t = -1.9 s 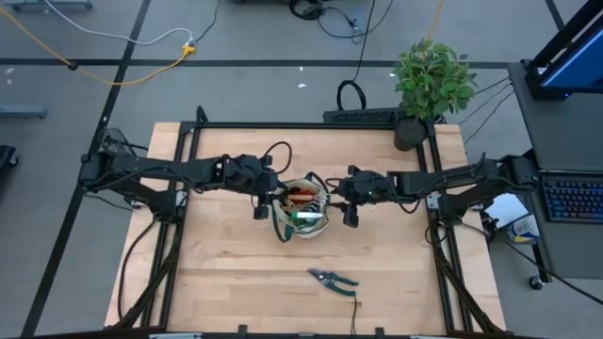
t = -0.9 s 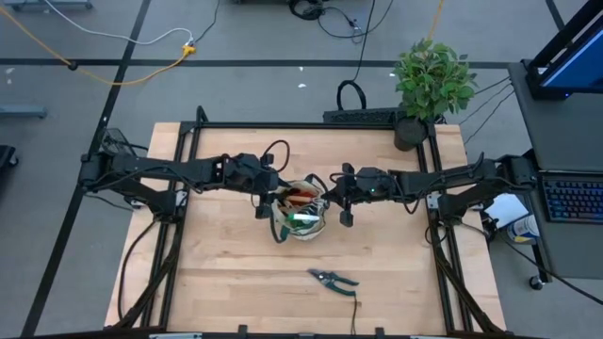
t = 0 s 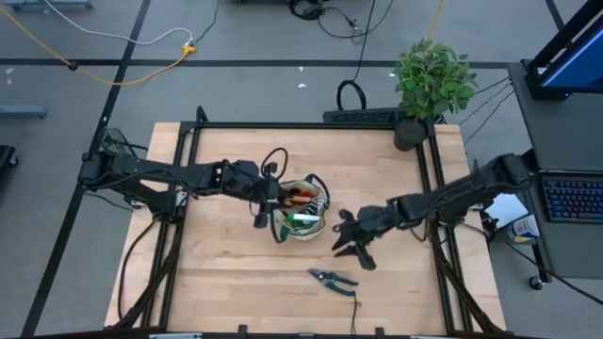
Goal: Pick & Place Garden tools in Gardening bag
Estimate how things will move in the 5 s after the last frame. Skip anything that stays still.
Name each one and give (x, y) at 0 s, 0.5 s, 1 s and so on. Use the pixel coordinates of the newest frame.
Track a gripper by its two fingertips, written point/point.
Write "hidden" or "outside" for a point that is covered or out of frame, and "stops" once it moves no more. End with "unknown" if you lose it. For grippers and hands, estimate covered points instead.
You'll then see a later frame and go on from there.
green-handled pruning shears: (334, 281) (334, 281) (334, 281) (334, 281) (333, 277) (333, 257) (321, 223) (308, 211) (301, 210) (299, 211) (294, 214)
robot's left gripper: (293, 198)/(292, 206) (293, 201)/(292, 210) (293, 201)/(292, 210) (293, 201)/(291, 210) (293, 201)/(291, 210) (293, 201)/(291, 210) (292, 197)/(292, 205) (278, 175)/(279, 184) (270, 180)/(271, 188) stops
robot's right gripper: (333, 256)/(331, 250) (334, 286)/(331, 276) (340, 285)/(338, 274) (342, 284)/(340, 274) (343, 276)/(343, 274) (340, 256)/(340, 254) (335, 209)/(334, 206) (325, 173)/(323, 171) (300, 187)/(298, 188) (298, 188)/(292, 189) (302, 194)/(297, 192)

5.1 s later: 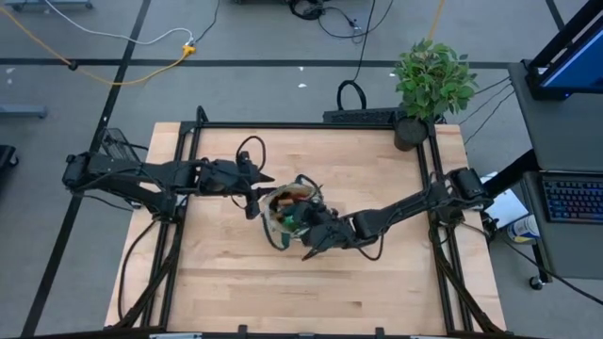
robot's left gripper: (274, 180)/(276, 188) (290, 193)/(291, 200) (295, 199)/(297, 207) (285, 199)/(286, 207) (281, 200)/(282, 209) (283, 204)/(283, 212) (281, 206)/(281, 214) (289, 206)/(290, 214) (289, 206)/(289, 210) (282, 210)/(281, 213) (274, 220)/(274, 220)
robot's right gripper: (299, 199)/(294, 198) (297, 192)/(292, 190) (300, 196)/(295, 194) (297, 197)/(293, 193) (288, 205)/(286, 199) (287, 211)/(287, 203) (297, 213)/(297, 204) (312, 217)/(312, 208) stops

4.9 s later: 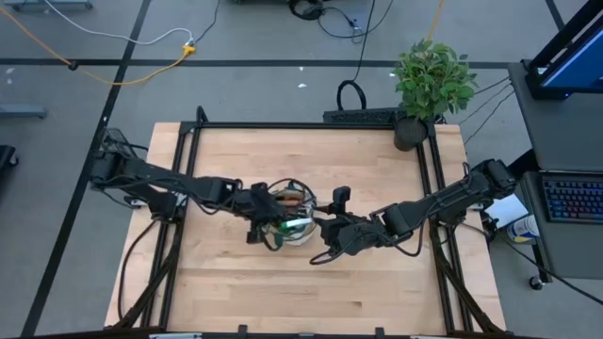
cream gardening bag with green handles: (288, 217) (287, 217) (287, 217) (286, 217) (282, 217) (278, 218) stops
robot's left gripper: (274, 219)/(274, 220) (273, 215)/(273, 216) (288, 198)/(288, 201) (304, 200)/(304, 206) (300, 206)/(300, 207) (291, 210)/(291, 210) (277, 205)/(277, 205) (281, 199)/(282, 204) (285, 193)/(286, 198) stops
robot's right gripper: (314, 217)/(315, 208) (314, 216)/(315, 207) (323, 208)/(325, 200) (319, 205)/(321, 197) (316, 208)/(317, 201) (316, 206)/(317, 202) (315, 207)/(316, 202) (313, 216)/(313, 210) (308, 221)/(308, 207) (300, 218)/(300, 206) (301, 206)/(301, 206)

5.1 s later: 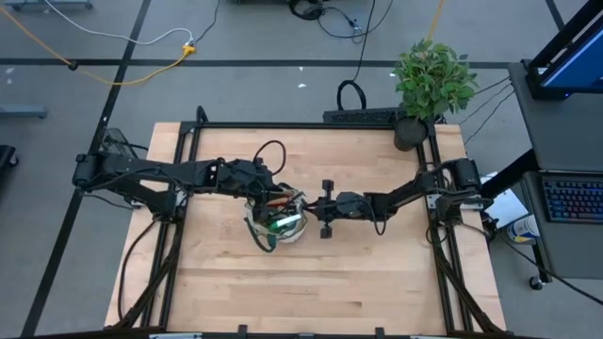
cream gardening bag with green handles: (277, 216) (285, 214) (292, 216) (296, 213) (298, 211) (299, 212) (299, 213) stops
green-handled pruning shears: (281, 214) (288, 214) (295, 221) stops
wooden-handled garden tool: (278, 202) (284, 202) (287, 207) (291, 207) (293, 204) hidden hidden hidden hidden hidden hidden
robot's left gripper: (283, 191)/(283, 195) (283, 191)/(283, 195) (291, 190)/(291, 195) (301, 207)/(301, 211) (308, 201)/(307, 213) (316, 199)/(316, 208) (316, 208)/(316, 209) (316, 213)/(316, 214) (315, 212)/(315, 213) (310, 207)/(310, 208) (306, 201)/(306, 206)
robot's right gripper: (302, 208)/(302, 207) (316, 193)/(316, 192) (314, 198)/(314, 197) (318, 194)/(318, 194) (318, 191)/(318, 190) (318, 191)/(318, 190) (323, 186)/(323, 186) (323, 183)/(323, 183) (328, 181)/(328, 181) (320, 182)/(320, 182) (317, 187)/(317, 187)

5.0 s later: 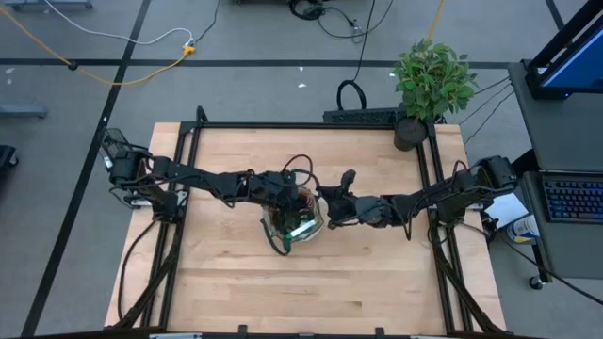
robot's left gripper: (306, 202)/(306, 206) (305, 191)/(305, 201) (277, 205)/(276, 216) (271, 219)/(270, 230) (274, 207)/(274, 217) (287, 198)/(287, 209) (276, 198)/(276, 210) (271, 201)/(271, 213) (253, 197)/(254, 209) (231, 183)/(231, 186) (215, 169)/(216, 169)
robot's right gripper: (316, 187)/(316, 187) (319, 184)/(319, 184) (319, 185)/(319, 184) (321, 190)/(322, 186) (315, 210)/(316, 204) (316, 222)/(316, 217) (316, 225)/(316, 217) (323, 225)/(324, 210) (339, 206)/(342, 192) (356, 192)/(356, 190) (370, 184)/(370, 184)

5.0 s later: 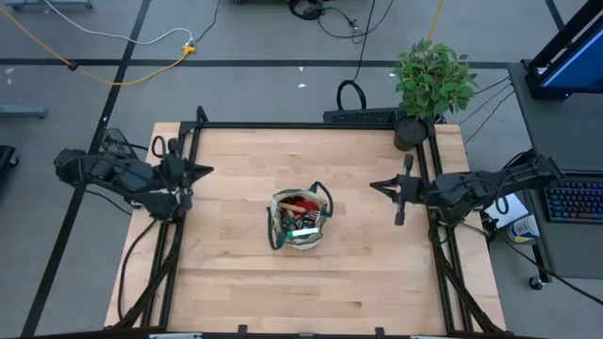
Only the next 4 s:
robot's left gripper: (215, 169)/(216, 169) (218, 175)/(218, 175) (208, 168)/(208, 169) (220, 176)/(220, 177) (226, 180)/(226, 181) (227, 184)/(227, 184) (227, 186)/(227, 186) (232, 193)/(232, 193) (235, 192)/(235, 192)
robot's right gripper: (370, 184)/(370, 184) (375, 188)/(375, 188) (386, 185)/(386, 185) (390, 185)/(390, 185) (389, 183)/(389, 183) (385, 191)/(385, 191) (385, 194)/(385, 194) (381, 201)/(381, 201) (380, 200)/(380, 200)

